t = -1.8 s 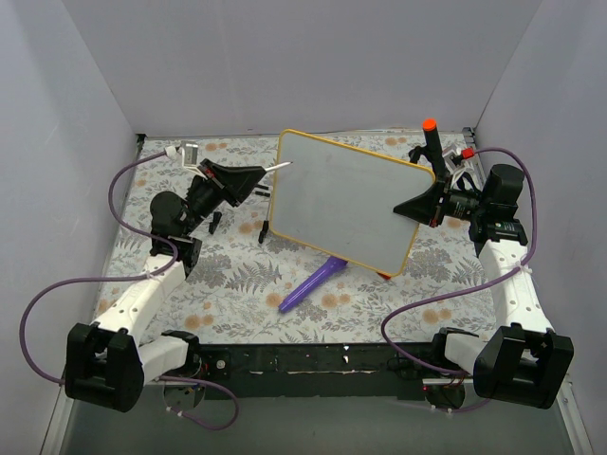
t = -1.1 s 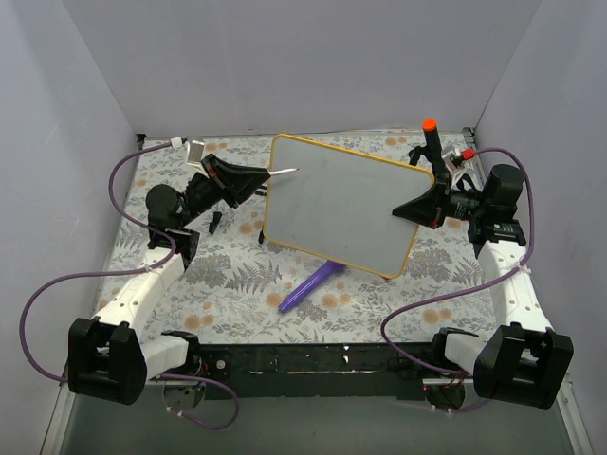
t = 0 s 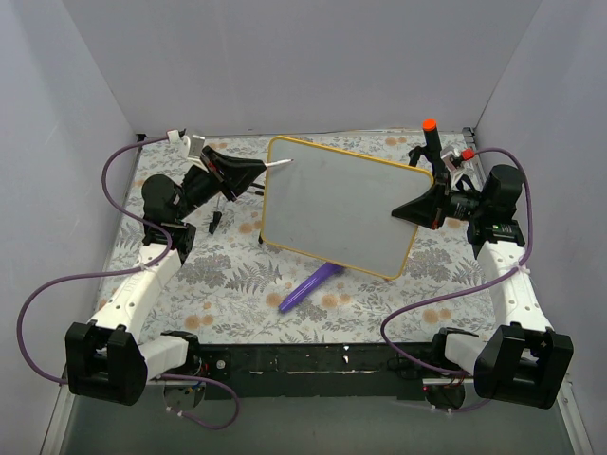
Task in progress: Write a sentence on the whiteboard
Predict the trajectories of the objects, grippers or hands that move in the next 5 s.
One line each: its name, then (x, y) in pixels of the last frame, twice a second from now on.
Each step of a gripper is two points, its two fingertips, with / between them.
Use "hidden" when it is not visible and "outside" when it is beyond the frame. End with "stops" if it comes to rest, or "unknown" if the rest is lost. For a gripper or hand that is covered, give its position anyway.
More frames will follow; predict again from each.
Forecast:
white marker with red tip: (270, 164) (270, 164) (271, 165) (271, 169) (271, 175) (272, 183) (274, 185) (274, 180) (275, 176) (279, 176) (282, 180)
robot's left gripper: (263, 162)/(264, 164) (263, 162)/(265, 164) (263, 163)/(265, 165) (263, 166)/(265, 167) (264, 173)/(266, 174) (266, 185)/(268, 186) (268, 181)/(269, 182) (268, 178)/(269, 180) (267, 173)/(268, 175) (272, 173)/(273, 174) (275, 177)/(276, 178)

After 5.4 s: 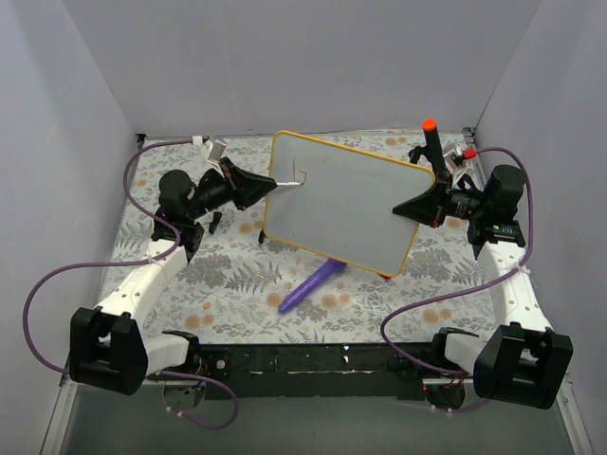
robot's left gripper: (274, 181)/(275, 182) (272, 172)/(274, 174) (273, 170)/(275, 171) (274, 176)/(275, 177) (278, 176)/(280, 177) (278, 178)/(280, 180) (279, 184)/(280, 185) (283, 177)/(284, 179) (285, 175)/(287, 176) (283, 182)/(285, 184) (283, 184)/(285, 185)

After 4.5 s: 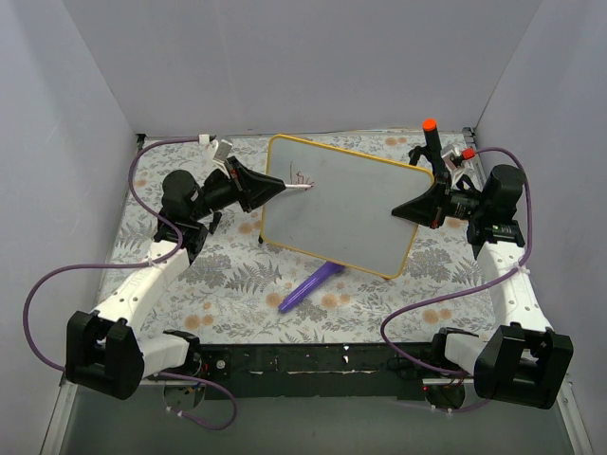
white marker with red tip: (290, 186) (291, 187) (292, 187) (295, 185) (297, 183) (295, 187) (297, 192) (303, 192) (290, 187) (281, 201) (275, 213)
robot's left gripper: (283, 183)/(285, 184) (283, 184)/(285, 185) (294, 185)/(295, 187) (294, 178)/(296, 180) (291, 179)/(293, 180) (288, 182)/(290, 183) (290, 187)/(292, 189) (298, 188)/(299, 190) (282, 183)/(283, 185) (272, 197)/(273, 198) (265, 209)/(266, 210)

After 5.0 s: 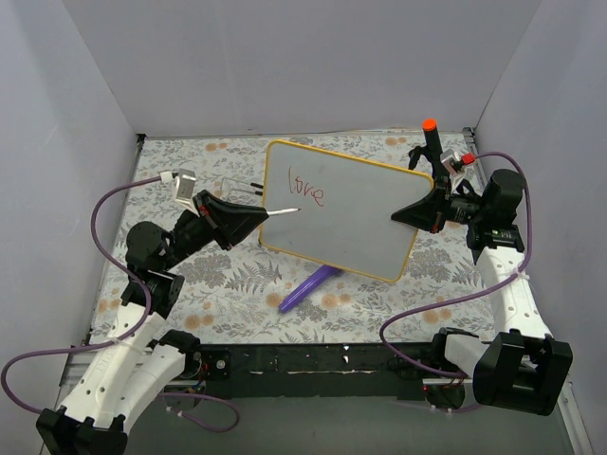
yellow-framed whiteboard: (341, 209) (341, 209) (342, 209) (343, 208) (343, 208) (343, 208) (347, 203) (349, 200) stops
white marker with red tip: (275, 213) (277, 213) (289, 217) (298, 211) (307, 203) (325, 204) (333, 191) (335, 186) (336, 178) (336, 172) (336, 172)
robot's left gripper: (265, 209)/(267, 211) (267, 210)/(269, 212) (280, 213)/(281, 215) (290, 208)/(291, 209) (299, 199)/(300, 200) (315, 200)/(317, 202) (330, 193)/(333, 194) (327, 184)/(331, 185) (327, 177)/(331, 179) (328, 171)/(332, 172) (328, 170)/(332, 172)

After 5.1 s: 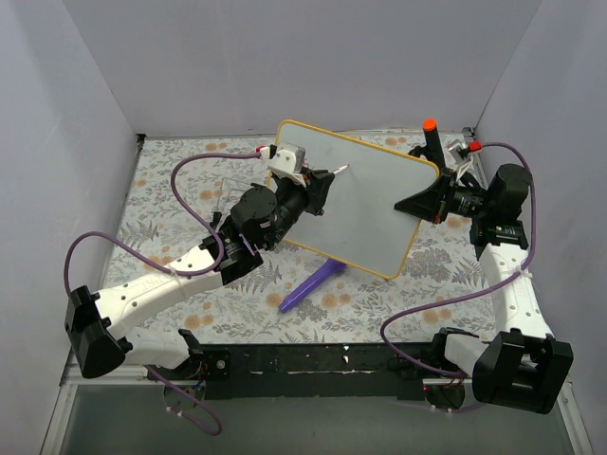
white marker with red tip: (336, 172) (330, 185) (330, 187) (330, 186) (333, 185) (334, 187) (328, 189) (321, 183) (315, 178) (313, 188) (312, 199)
robot's left gripper: (328, 171)/(331, 172) (322, 184)/(325, 185) (321, 188)/(324, 189) (322, 183)/(326, 185) (326, 181)/(329, 182) (328, 185)/(332, 186) (320, 189)/(324, 190) (323, 184)/(326, 186) (307, 176)/(310, 177) (295, 195)/(298, 196) (296, 200)/(299, 201)

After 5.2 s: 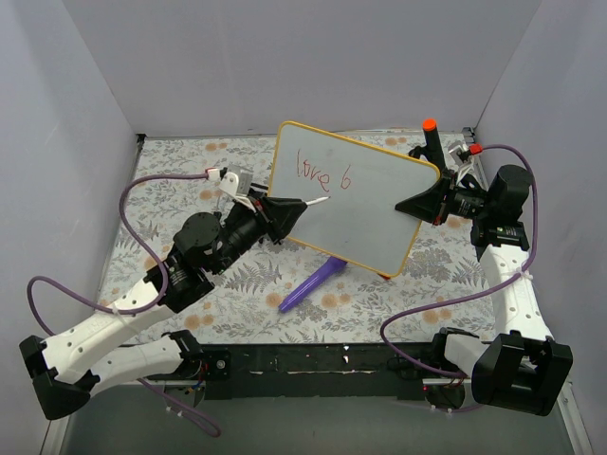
white marker with red tip: (311, 203) (328, 204) (336, 199) (341, 187) (344, 179) (344, 180) (341, 180) (341, 182) (343, 184) stops
robot's left gripper: (303, 202)/(306, 203) (322, 202)/(324, 203) (326, 197)/(329, 198) (337, 184)/(340, 185) (336, 177)/(340, 179) (335, 178)/(338, 180) (333, 177)/(336, 179) (332, 181)/(335, 182) (332, 181)/(335, 182) (337, 182)/(340, 183) (331, 192)/(334, 194)

